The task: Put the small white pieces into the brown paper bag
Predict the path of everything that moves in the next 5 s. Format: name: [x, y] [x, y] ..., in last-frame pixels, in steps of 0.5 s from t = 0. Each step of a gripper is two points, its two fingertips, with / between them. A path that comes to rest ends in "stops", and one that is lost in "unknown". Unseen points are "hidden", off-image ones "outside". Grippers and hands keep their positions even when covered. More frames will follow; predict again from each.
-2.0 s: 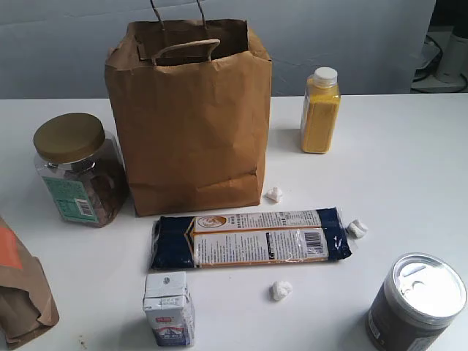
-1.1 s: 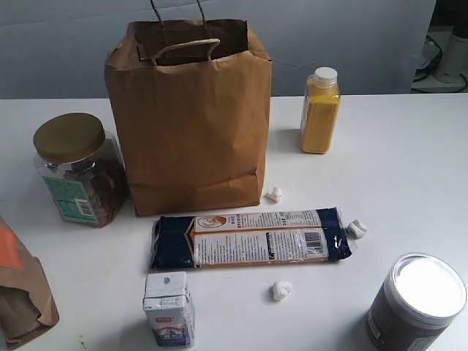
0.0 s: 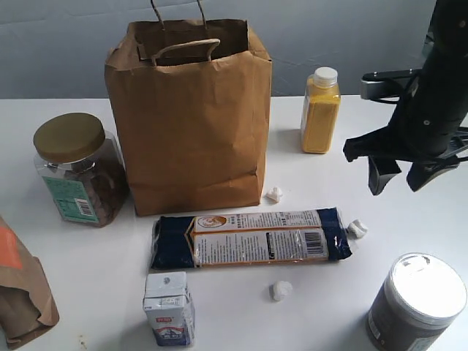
small white piece: [357, 229] [357, 229] [360, 230] [363, 230] [335, 177] [247, 136] [152, 25] hidden hidden hidden hidden
robot's right gripper: [371, 190]/[410, 187] [356, 211]/[390, 207] [348, 230]/[377, 226] [361, 230]/[363, 229] [370, 166]/[372, 166] [251, 141]/[253, 140] [155, 27]/[157, 27] outside [206, 23]/[238, 18] outside [339, 100]/[340, 100]

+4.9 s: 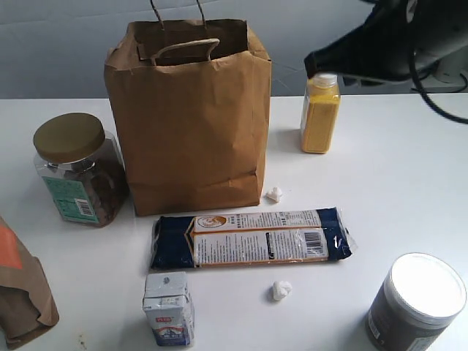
small white piece: [274, 195] [274, 195] [274, 195] [274, 195] hidden hidden [305, 73] hidden hidden hidden hidden
robot's right gripper: [347, 76]/[347, 75] [300, 168]/[310, 165] [281, 186]/[296, 183] [270, 192]/[285, 190] [278, 193]/[280, 193] [307, 155]/[309, 155] [315, 40]/[317, 39] outside [191, 17]/[194, 16] [208, 2]/outside [307, 47]/[307, 47]

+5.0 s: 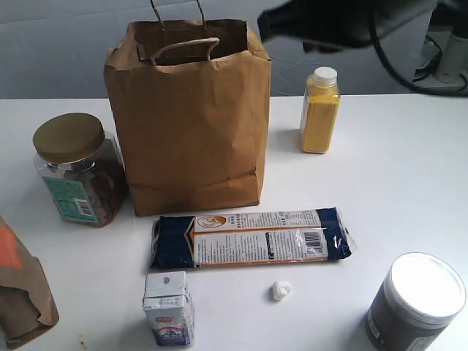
small white piece: [282, 290] [282, 290] [282, 290] hidden hidden [151, 99] hidden hidden hidden hidden hidden
robot's right gripper: [307, 47]/[307, 47] [299, 201]/[299, 201] [271, 279]/[298, 270] [267, 301]/[290, 292] [252, 276]/[256, 275] [159, 158]/[163, 156] outside [202, 0]/outside [187, 38]/[224, 25] [181, 39]/[229, 23] [195, 35]/[214, 28]

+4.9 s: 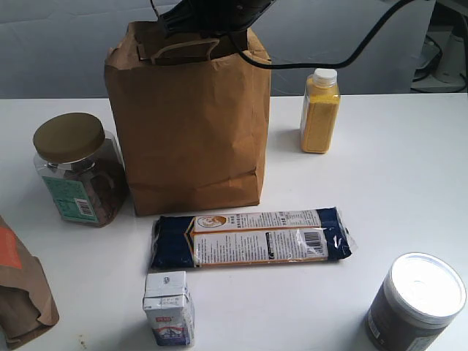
robot's right gripper: [202, 32]/[208, 30] [172, 44]/[236, 20] outside outside outside outside outside outside outside outside outside

